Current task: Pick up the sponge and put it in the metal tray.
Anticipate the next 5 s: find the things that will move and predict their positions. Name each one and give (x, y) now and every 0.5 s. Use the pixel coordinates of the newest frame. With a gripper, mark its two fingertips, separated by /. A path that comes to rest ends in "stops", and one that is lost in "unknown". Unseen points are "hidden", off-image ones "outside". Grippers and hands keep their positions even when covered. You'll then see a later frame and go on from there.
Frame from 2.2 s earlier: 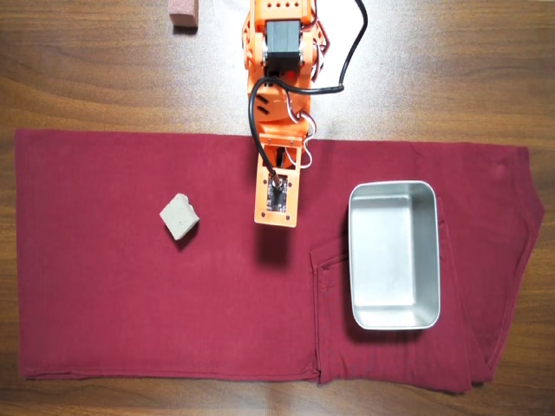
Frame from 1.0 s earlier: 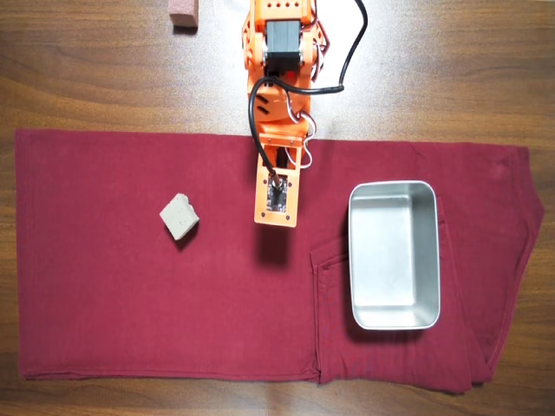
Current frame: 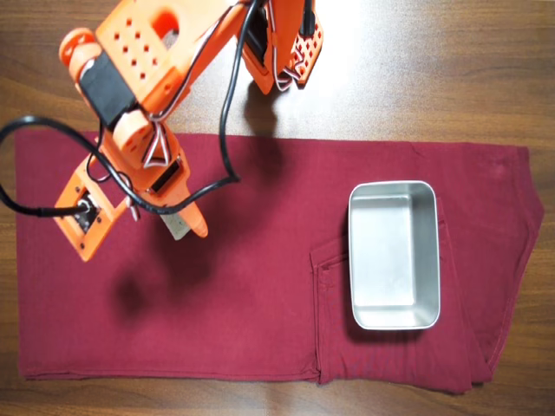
beige sponge cube: (179, 217) (179, 217) hidden hidden hidden hidden hidden hidden (371, 229) stops
orange robot gripper: (157, 196)/(205, 236) (163, 208)/(195, 243) (201, 258)/(230, 274) (270, 261)/(301, 268) (345, 250)/(376, 250) (375, 249)/(441, 255) (355, 249)/(439, 260) (305, 238)/(348, 244) (268, 226)/(276, 228) (280, 212)/(286, 212) (281, 212)/(287, 212)

